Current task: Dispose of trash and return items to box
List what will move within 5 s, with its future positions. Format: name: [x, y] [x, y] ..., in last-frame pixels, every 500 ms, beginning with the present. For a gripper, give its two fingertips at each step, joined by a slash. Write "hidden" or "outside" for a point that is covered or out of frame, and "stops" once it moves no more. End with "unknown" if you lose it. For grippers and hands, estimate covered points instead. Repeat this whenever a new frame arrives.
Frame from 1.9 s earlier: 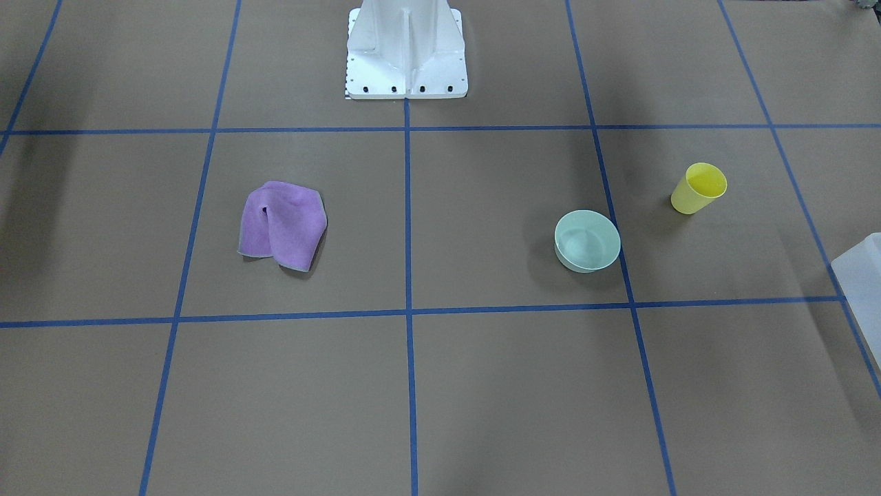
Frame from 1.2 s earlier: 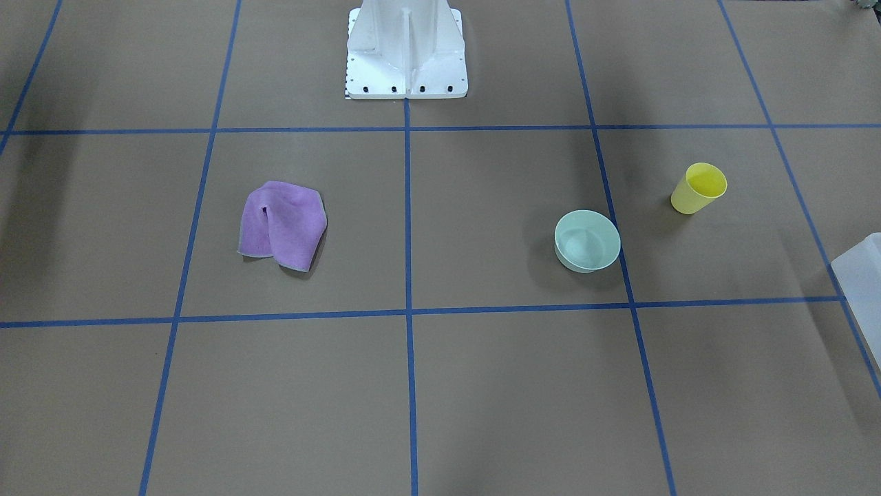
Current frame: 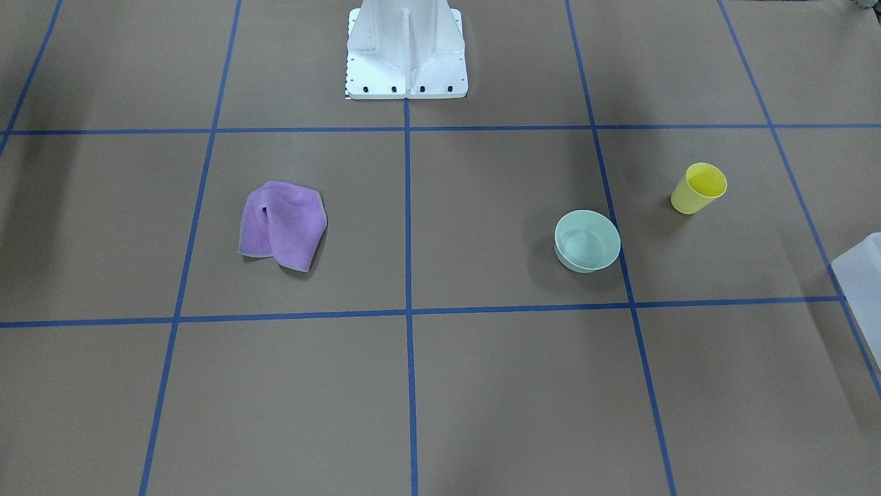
robot's left gripper: outside outside outside outside outside outside outside outside outside [827, 182]/[785, 189] [769, 189]/[729, 199]

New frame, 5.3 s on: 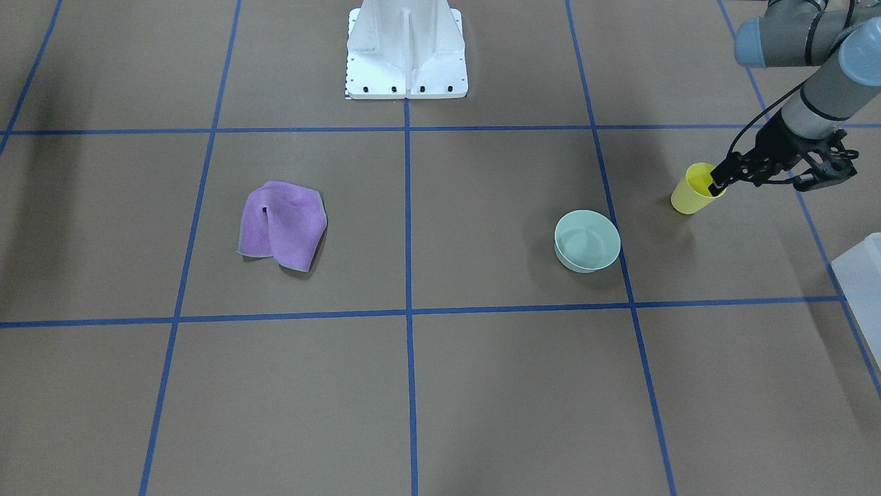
yellow cup: [698, 189] [698, 189] [698, 188] [699, 178] [699, 168] hidden hidden hidden hidden hidden hidden
robot's left gripper: [750, 184]/[710, 192] [748, 172]/[709, 177] [739, 174]/[704, 179] [722, 182]/[705, 185] [713, 174]/[712, 174] [763, 153]/[762, 153] [875, 167]/[874, 167] outside outside outside outside
robot's right gripper: outside outside outside outside outside outside outside [36, 188]/outside [181, 198]/[123, 200] [210, 205]/[153, 207] [210, 207]/[154, 209]

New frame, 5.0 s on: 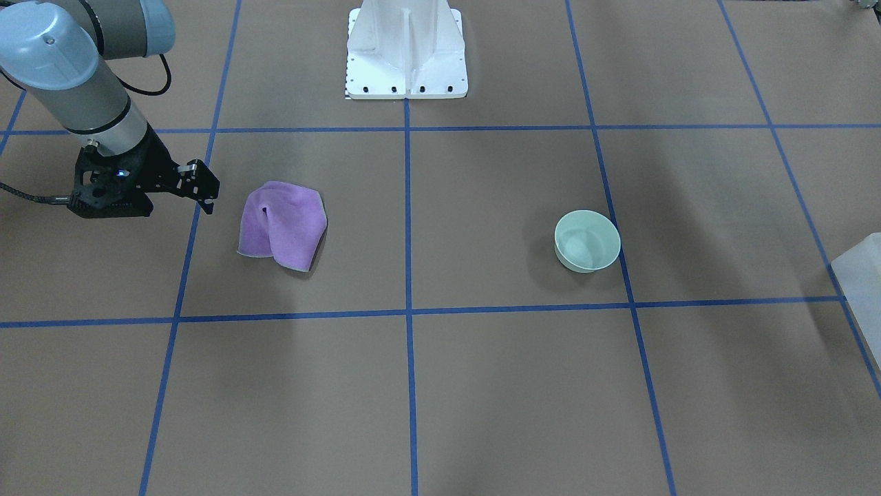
purple cloth: [284, 225] [284, 225] [284, 225] [284, 225] [284, 225] [284, 225] [284, 225] [284, 225] [284, 227] [285, 229] [238, 238]
robot's left gripper: outside outside outside outside outside outside outside outside outside outside [808, 270]/[771, 289]
robot's right gripper: [210, 207]/[154, 209] [211, 206]/[154, 208] [216, 206]/[159, 207] [219, 205]/[162, 207] [223, 205]/[166, 206] [234, 204]/[179, 205] [244, 209]/[190, 211] [276, 220]/[226, 223] [303, 216]/[256, 218] [294, 220]/[271, 221] [250, 235]/[248, 235]

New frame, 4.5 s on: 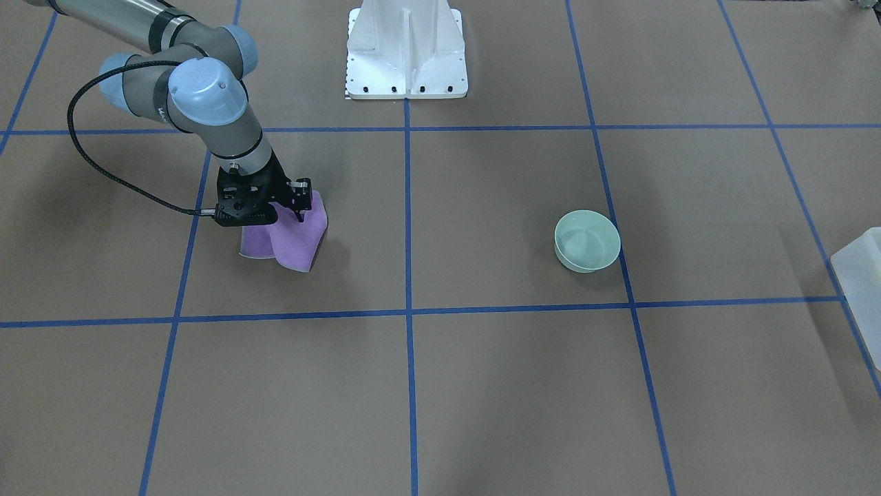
purple cloth: [285, 229] [238, 238] [192, 248] [146, 255] [103, 254] [60, 253] hidden hidden hidden hidden hidden
mint green bowl: [586, 241] [586, 241] [586, 241] [586, 241] [586, 241] [586, 241] [590, 243] [596, 246] [602, 249] [708, 267] [814, 285]
robot's left gripper: outside [808, 270]/[771, 289] [737, 271]/[698, 287] [662, 238]/[623, 250] [632, 229]/[597, 240] [619, 232]/[594, 240] [607, 238]/[601, 240] [597, 231]/[596, 232] [629, 242]/[629, 242] [722, 267]/[721, 267] [864, 275]/[862, 275]
robot's right gripper: [294, 220]/[271, 221] [250, 235]/[248, 235] [204, 225]/[201, 225] [135, 227]/[132, 226] [88, 226]/[85, 225] [43, 226]/[39, 225] outside outside outside outside outside

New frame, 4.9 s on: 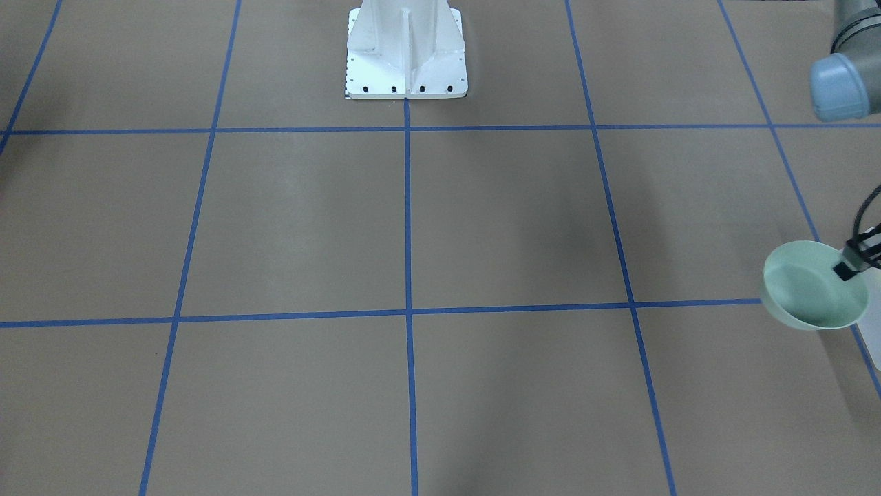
robot's left gripper: [836, 275]/[835, 275] outside outside outside outside outside outside outside outside outside outside

